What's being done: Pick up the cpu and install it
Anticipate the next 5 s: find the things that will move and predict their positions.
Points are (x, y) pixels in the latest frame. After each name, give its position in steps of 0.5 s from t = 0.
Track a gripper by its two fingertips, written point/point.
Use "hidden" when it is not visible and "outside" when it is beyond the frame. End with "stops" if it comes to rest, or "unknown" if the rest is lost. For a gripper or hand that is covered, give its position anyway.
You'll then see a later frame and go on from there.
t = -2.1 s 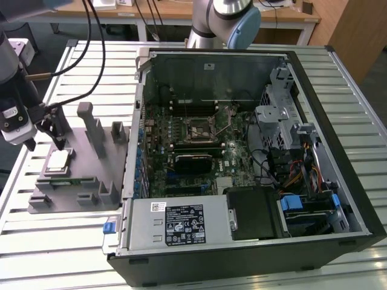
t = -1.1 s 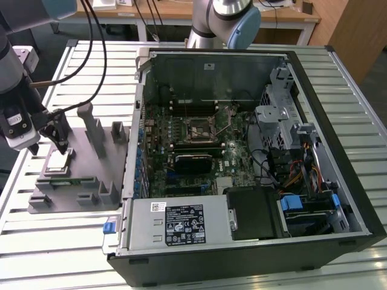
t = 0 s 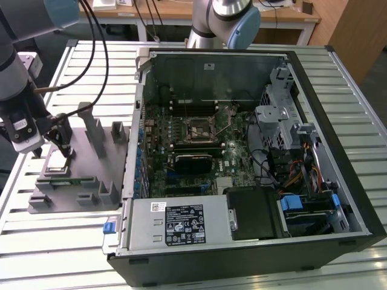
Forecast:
robot gripper: (38, 157)/(66, 156) (39, 158)/(67, 157) (41, 159)/(68, 158) (42, 161)/(68, 159) (45, 162)/(68, 161) (45, 163)/(68, 161) (46, 163)/(68, 161) (47, 163)/(67, 161) (46, 162)/(67, 160) (45, 160)/(65, 158) (44, 158)/(64, 157)

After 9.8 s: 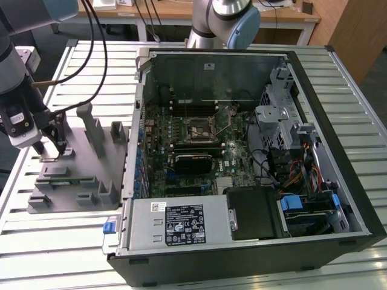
silver square CPU: (50, 150) (49, 149) (48, 147) (47, 145) (45, 143) (44, 141) (43, 139) (41, 136) (40, 133) (38, 130) (36, 127)
robot gripper: (40, 153)/(62, 152) (39, 151)/(61, 150) (37, 149)/(60, 149) (36, 147)/(59, 147) (35, 146)/(58, 145) (33, 144)/(56, 143) (32, 141)/(55, 141) (30, 138)/(54, 138) (28, 135)/(53, 135) (27, 132)/(51, 132) (24, 129)/(49, 128)

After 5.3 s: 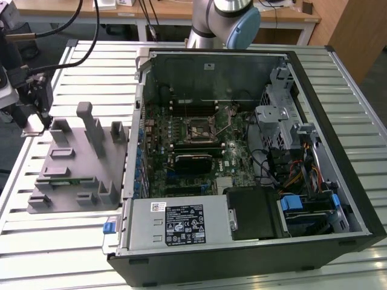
silver square CPU: (34, 124) (32, 120) (29, 116) (25, 111) (22, 106) (19, 101) (16, 96) (13, 91) (10, 86) (8, 82) (10, 81)
robot gripper: (22, 126)/(47, 126) (19, 122)/(45, 122) (16, 118)/(43, 118) (13, 112)/(40, 112) (9, 107)/(37, 107) (6, 103)/(35, 103) (3, 98)/(32, 98) (0, 92)/(30, 92) (0, 88)/(27, 87) (0, 83)/(24, 82) (0, 82)/(26, 82)

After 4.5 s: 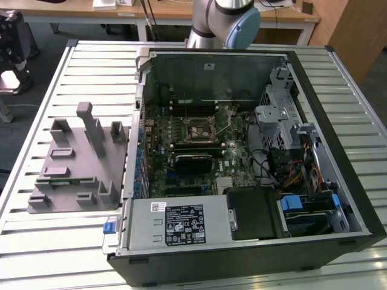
silver square CPU: (8, 82) (10, 81) (13, 81) (17, 81) (21, 81) (24, 81) (28, 82) (33, 82) (36, 82) (40, 82) (44, 82)
robot gripper: (0, 83)/(24, 82) (0, 82)/(26, 82) (1, 82)/(29, 82) (3, 82)/(33, 82) (6, 82)/(36, 82) (10, 83)/(40, 82) (14, 83)/(44, 82) (19, 83)/(49, 82) (23, 83)/(53, 83) (26, 83)/(56, 83) (30, 83)/(59, 83)

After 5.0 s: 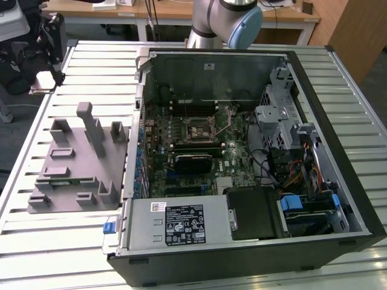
silver square CPU: (44, 82) (47, 82) (49, 82) (51, 82) (53, 82) (55, 82) (56, 82) (58, 82) (60, 82) (62, 82) (63, 82)
robot gripper: (30, 83)/(59, 83) (33, 83)/(62, 83) (36, 83)/(65, 83) (38, 83)/(67, 83) (40, 83)/(68, 83) (42, 83)/(70, 83) (44, 83)/(71, 83) (46, 83)/(73, 83) (47, 83)/(75, 83) stops

